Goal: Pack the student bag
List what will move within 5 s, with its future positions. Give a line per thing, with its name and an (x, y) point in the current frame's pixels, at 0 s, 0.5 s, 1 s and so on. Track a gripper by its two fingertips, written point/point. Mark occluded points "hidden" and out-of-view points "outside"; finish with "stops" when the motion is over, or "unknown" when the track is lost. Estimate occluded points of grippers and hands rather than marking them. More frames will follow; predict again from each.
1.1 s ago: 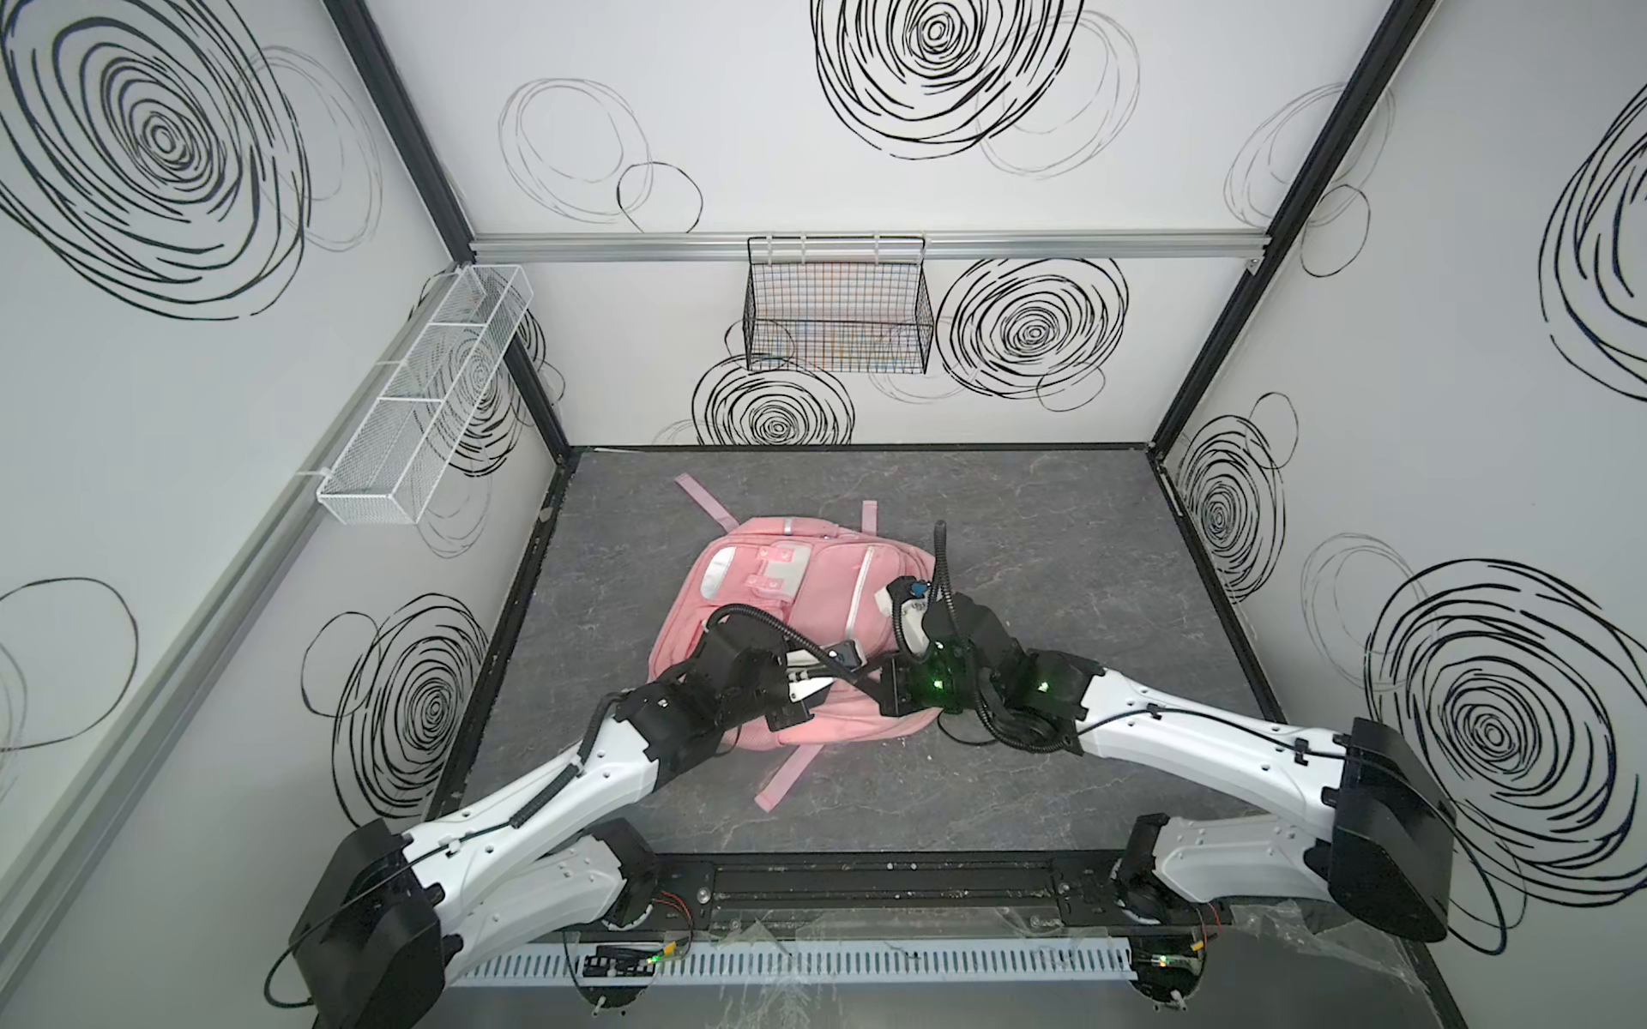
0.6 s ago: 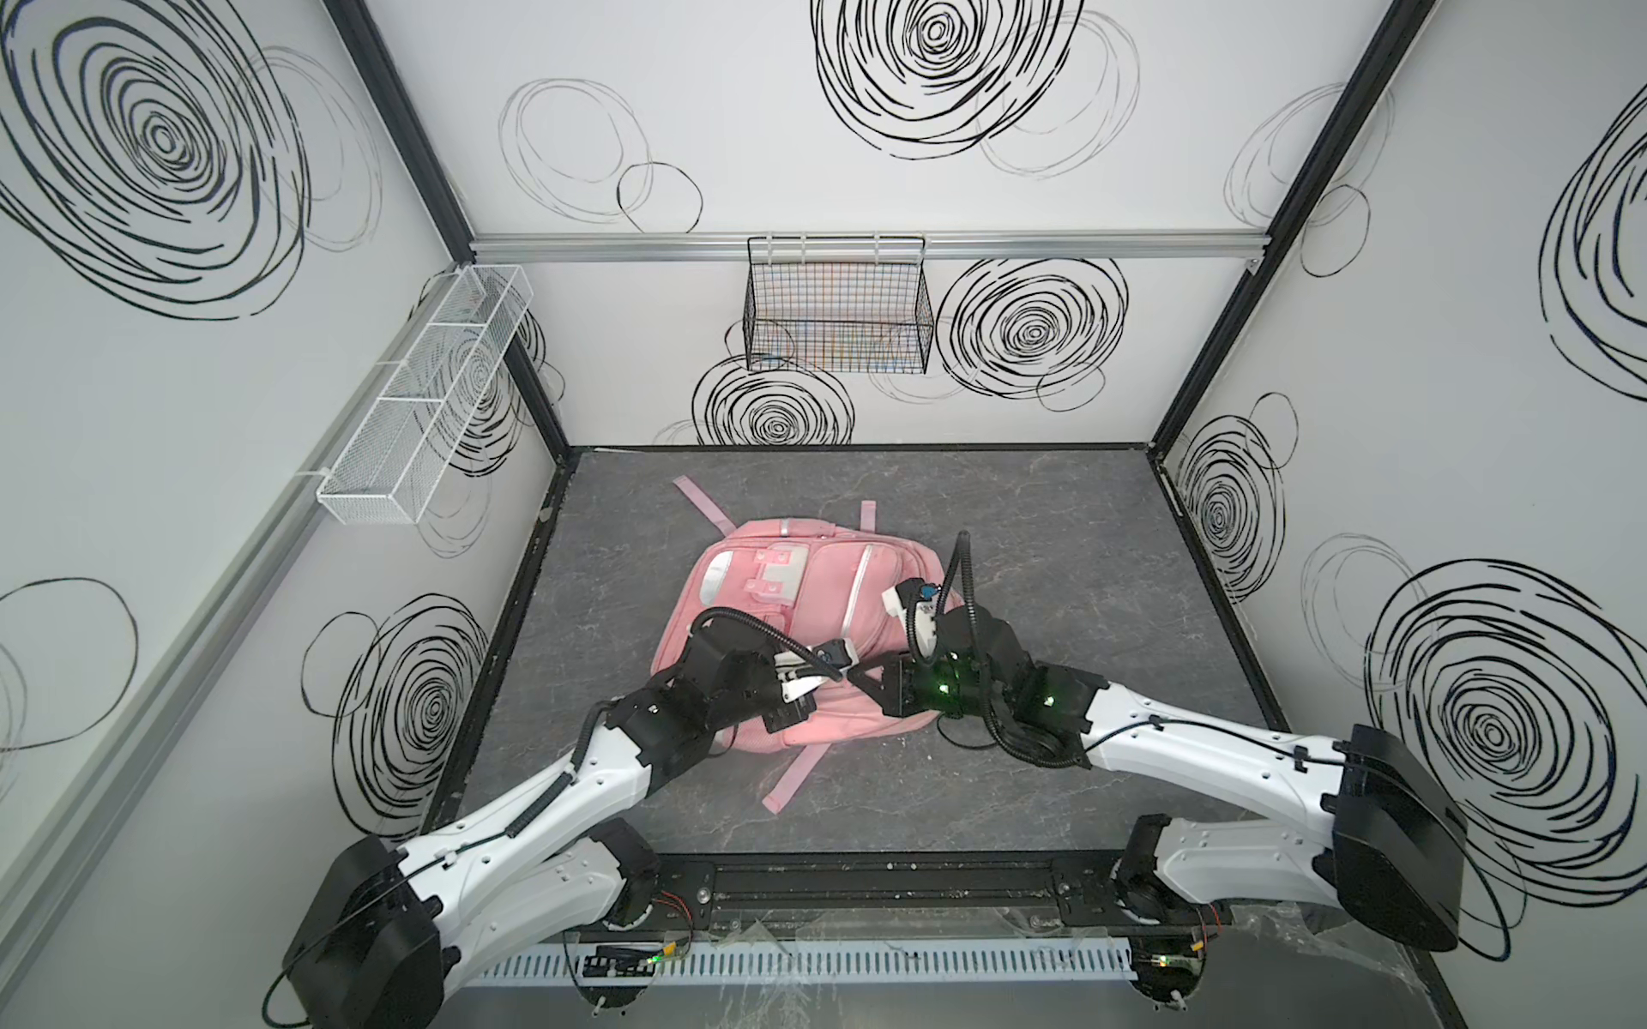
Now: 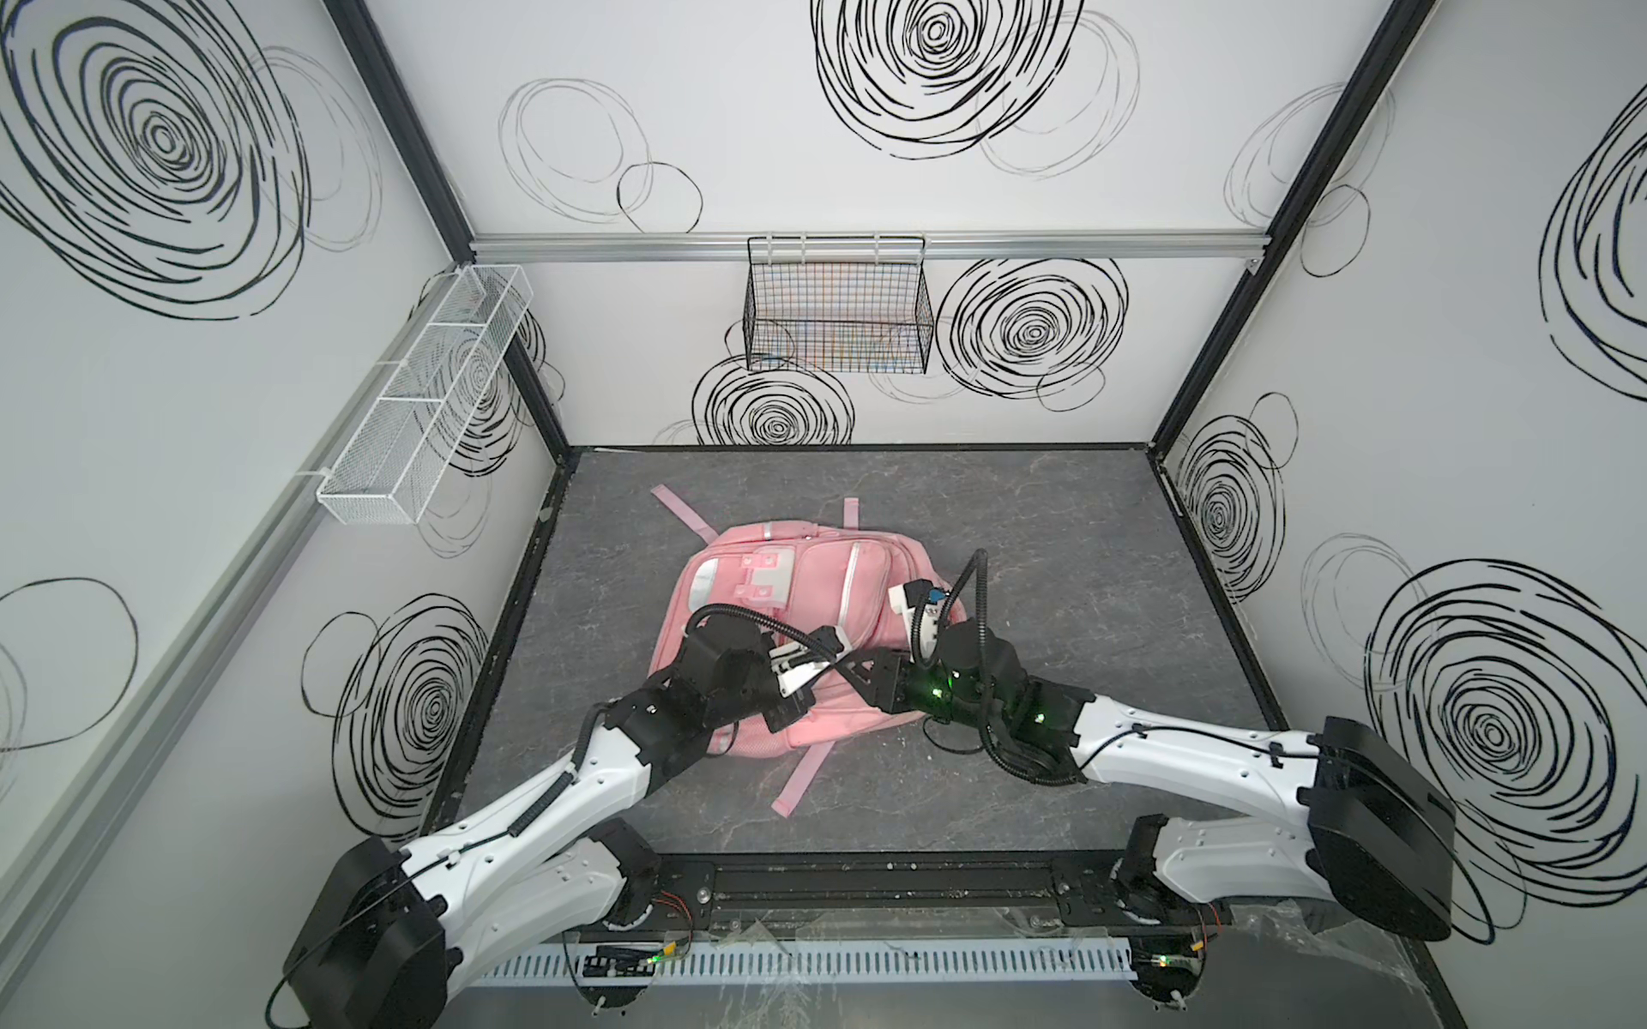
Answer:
robot's left gripper: (833, 663)/(834, 667) (829, 662)/(831, 666) (829, 663)/(831, 667) (826, 670)/(827, 675) (811, 652)/(813, 656) (782, 615)/(813, 658) (814, 637)/(838, 683) (837, 627)/(858, 668) (833, 642)/(855, 685) (841, 658)/(844, 664) (833, 656)/(835, 661)
robot's right gripper: (837, 662)/(850, 662) (836, 661)/(845, 658) (857, 658)/(858, 657) (898, 642)/(899, 641) (904, 638)/(904, 637) (911, 638)/(911, 638) (881, 657)/(903, 641) (888, 640)/(912, 604) (873, 665)/(888, 624) (866, 661)/(881, 619) (857, 659)/(864, 628)

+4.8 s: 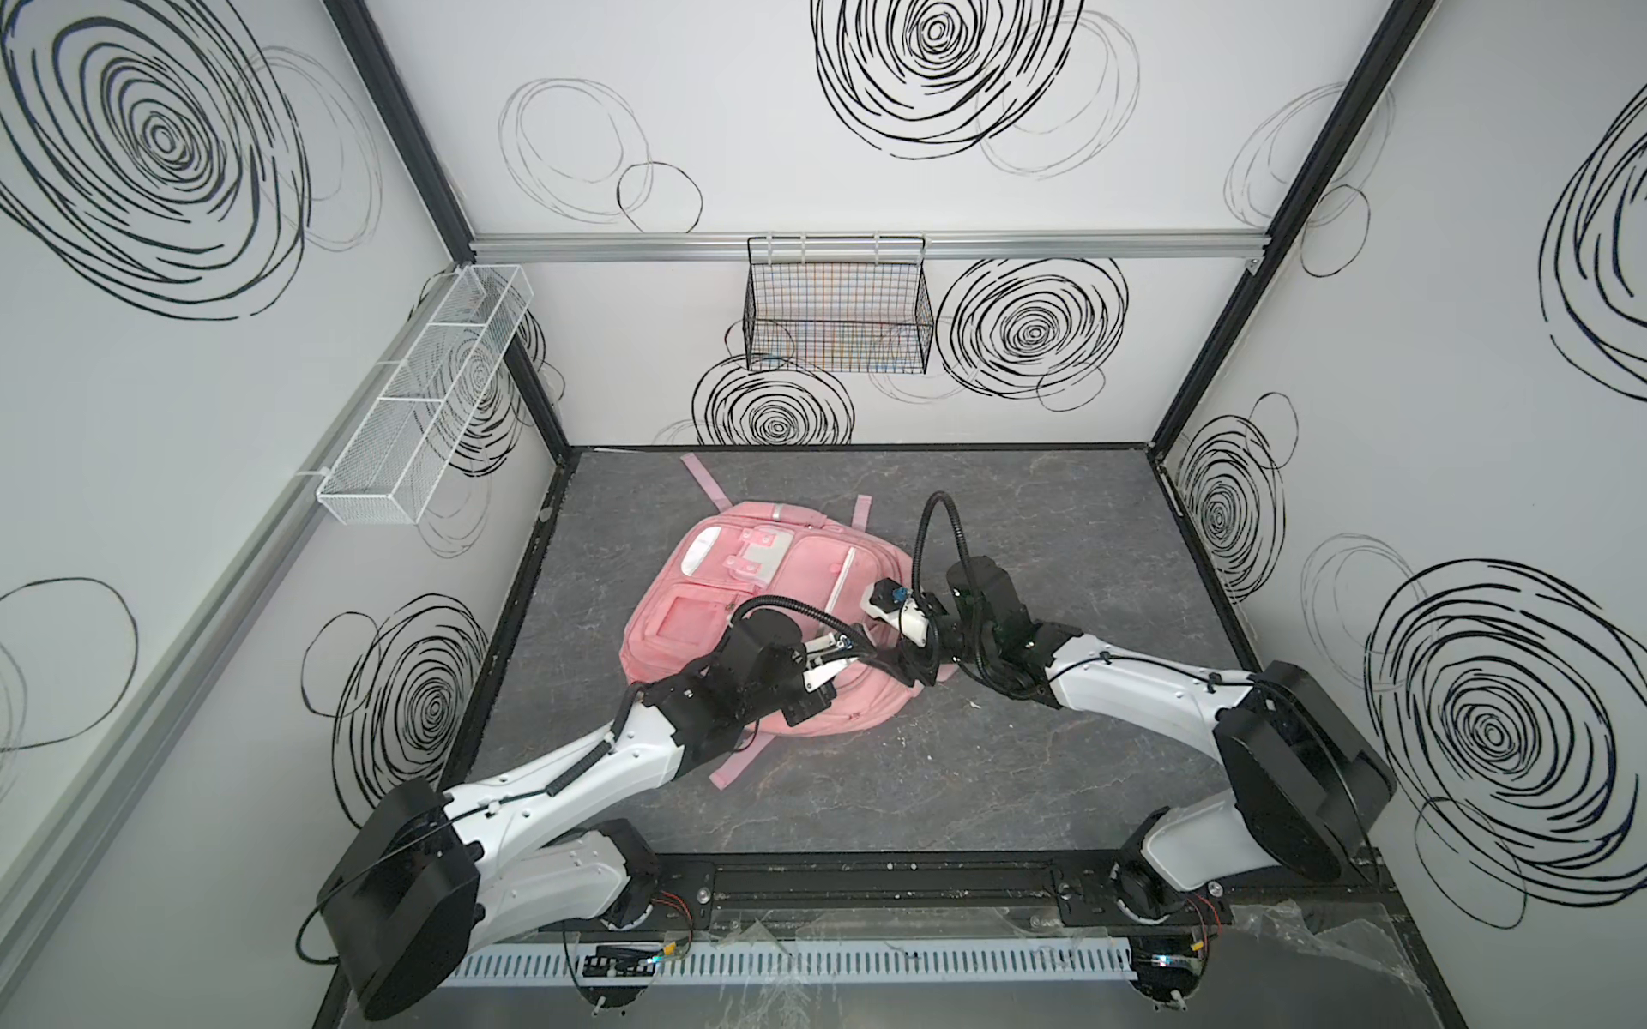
pink backpack: (775, 620) (771, 622) (781, 635) (793, 642) (790, 651) (788, 664) (789, 668) (856, 628) stops
robot's left gripper: (837, 655)/(840, 660) (830, 655)/(832, 660) (819, 668)/(821, 673) (801, 643)/(825, 693) (828, 649)/(848, 686) (829, 668)/(831, 671) (827, 684)/(828, 687) (767, 571)/(811, 605) (623, 589)/(680, 581) (629, 595)/(691, 590) (632, 592)/(695, 586)
robot's right gripper: (858, 660)/(869, 621) (858, 652)/(860, 641) (880, 620)/(880, 620) (903, 606)/(903, 606) (875, 650)/(875, 650) (890, 639)/(890, 639) (890, 640)/(890, 640) (944, 574)/(964, 571) (1069, 578)/(1129, 593) (1080, 595)/(1143, 606) (1085, 583)/(1149, 596)

